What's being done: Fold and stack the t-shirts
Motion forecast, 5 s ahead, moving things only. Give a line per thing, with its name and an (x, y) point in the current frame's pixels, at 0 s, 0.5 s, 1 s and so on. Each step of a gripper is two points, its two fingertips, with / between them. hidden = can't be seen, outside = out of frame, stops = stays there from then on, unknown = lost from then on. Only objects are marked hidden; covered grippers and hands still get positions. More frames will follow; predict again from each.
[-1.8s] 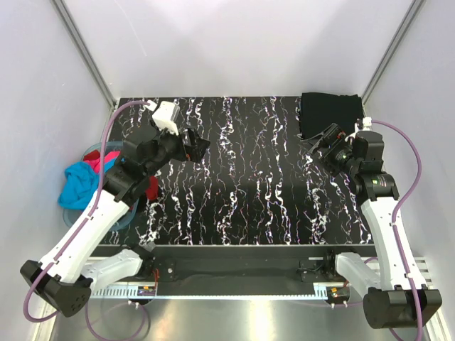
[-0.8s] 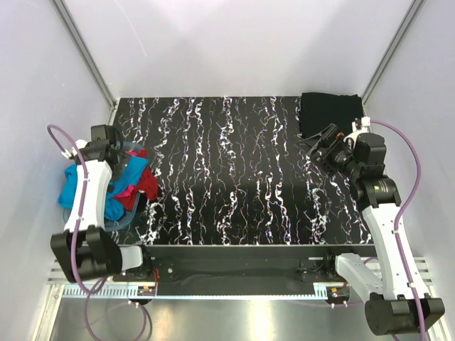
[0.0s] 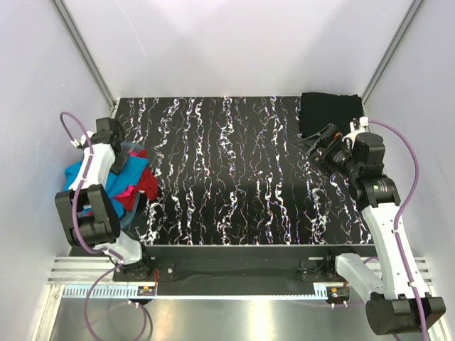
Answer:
blue t-shirt: (102, 187) (103, 180) (111, 155) (179, 145) (231, 166) (246, 178) (246, 178) (244, 170) (244, 163) (248, 173) (250, 183)
left gripper: (118, 172)/(115, 169) (120, 145)/(117, 142) (129, 91)/(128, 88) (181, 75)/(180, 72) (225, 131)/(220, 119) (228, 176)/(224, 158) (217, 182)/(215, 171) (209, 157)/(208, 152) (199, 152)/(199, 149) (194, 182)/(194, 179) (192, 197)/(191, 192)
right gripper: (294, 143)/(306, 156) (293, 143)/(305, 156) (292, 142)/(304, 155) (292, 141)/(303, 155) (287, 151)/(299, 165) (277, 163)/(288, 175) (271, 163)/(279, 175) (281, 139)/(286, 146) (303, 141)/(305, 144) (314, 170)/(316, 175) (298, 174)/(303, 181)

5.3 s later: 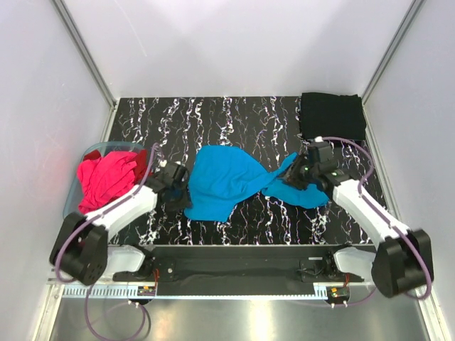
left gripper: (191, 207)/(189, 201) (198, 190)/(198, 186) (189, 197)/(189, 190) (190, 198)/(191, 191) (190, 199)/(192, 191) (190, 199)/(194, 192) (189, 201)/(195, 194) (187, 201)/(194, 195) (186, 201)/(193, 195) (187, 200)/(193, 195) (191, 189)/(192, 185)
right gripper: (280, 176)/(287, 183) (272, 171)/(279, 179) (271, 173)/(278, 180) (271, 173)/(278, 180) (271, 172)/(278, 179) (271, 172)/(279, 179) (272, 171)/(279, 178) (272, 171)/(279, 178) (272, 171)/(279, 178) (275, 168)/(283, 175) (291, 154)/(299, 162)

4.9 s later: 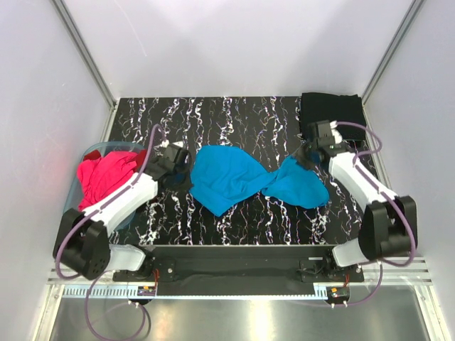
blue t-shirt: (252, 180) (252, 180) (252, 180) (252, 180) (259, 176) (255, 128) (261, 183) (264, 209) stops
left gripper: (191, 189)/(192, 185) (191, 189)/(192, 185) (192, 189)/(193, 185) (193, 189)/(195, 185) (191, 168)/(192, 165) (164, 115)/(165, 111) (170, 173)/(172, 169) (176, 199)/(178, 197) (179, 198)/(181, 195) stops
right gripper: (291, 156)/(299, 163) (289, 148)/(298, 156) (290, 149)/(297, 155) (292, 151)/(297, 154) (297, 144)/(301, 146) (359, 109)/(358, 117) (342, 164)/(345, 174) (317, 165)/(324, 174) (284, 152)/(294, 159) stops

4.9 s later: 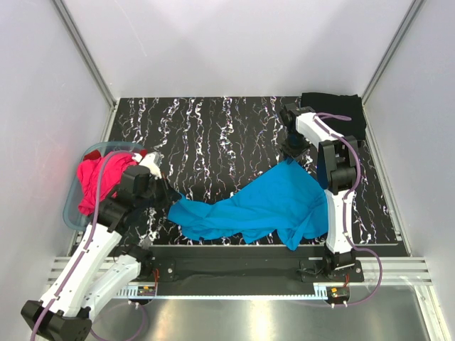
blue t-shirt: (264, 209) (264, 209) (264, 209) (264, 208) (247, 161) (251, 163) (242, 197) (245, 151) (237, 131) (248, 169) (257, 193)
left gripper: (180, 198)/(182, 195) (180, 198)/(182, 195) (180, 198)/(182, 195) (179, 195)/(181, 192) (164, 124)/(165, 121) (112, 143)/(112, 138) (119, 106)/(119, 101) (148, 92)/(148, 87) (98, 106)/(97, 101) (116, 81)/(115, 77) (176, 119)/(178, 116)
right gripper: (283, 155)/(293, 161) (283, 154)/(293, 160) (285, 155)/(292, 159) (289, 154)/(293, 156) (331, 102)/(333, 106) (395, 136)/(395, 141) (361, 109)/(361, 114) (347, 86)/(347, 92) (385, 101)/(385, 106) (376, 81)/(376, 86) (325, 120)/(327, 124)

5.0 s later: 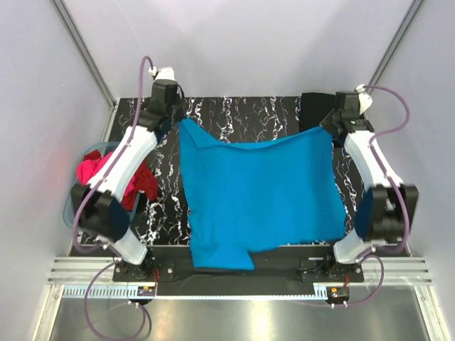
blue t-shirt: (258, 195) (259, 163) (232, 144) (244, 164) (256, 184) (259, 169) (259, 168) (228, 125) (230, 168) (256, 178) (262, 185)
left gripper: (181, 122)/(183, 119) (181, 99)/(183, 96) (106, 98)/(105, 95) (112, 101)/(111, 98) (189, 107)/(191, 104) (201, 107)/(203, 104) (191, 107)/(193, 104) (104, 78)/(102, 74) (47, 91)/(43, 87) (152, 85)/(152, 82) (195, 126)/(197, 123)
right gripper: (321, 124)/(323, 127) (329, 100)/(331, 104) (374, 115)/(374, 119) (378, 121)/(378, 125) (327, 119)/(329, 123) (324, 117)/(326, 120) (336, 115)/(338, 119) (377, 91)/(377, 96) (397, 120)/(397, 124) (359, 102)/(359, 107) (329, 126)/(331, 129)

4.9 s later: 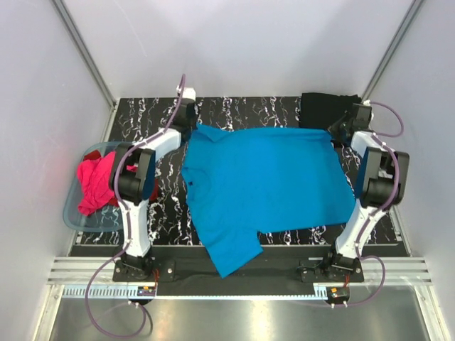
blue t-shirt: (262, 188) (263, 176) (263, 178) (264, 183) (265, 186) (265, 188) (266, 189) (266, 189) (265, 188) (263, 185) (262, 182)
left gripper: (194, 130)/(196, 127) (197, 115)/(199, 112) (194, 127)/(196, 124) (189, 146)/(191, 144) (194, 166)/(196, 162) (191, 176)/(194, 172) (194, 187)/(199, 183) (193, 157)/(200, 151) (191, 152)/(199, 147) (186, 144)/(194, 139) (189, 151)/(197, 146)
right gripper: (328, 129)/(331, 133) (332, 115)/(334, 118) (334, 118)/(336, 122) (334, 127)/(336, 130) (336, 132)/(338, 136) (336, 139)/(339, 143) (338, 143)/(342, 149) (340, 143)/(346, 151) (337, 150)/(342, 157) (343, 145)/(350, 154) (349, 141)/(356, 151)

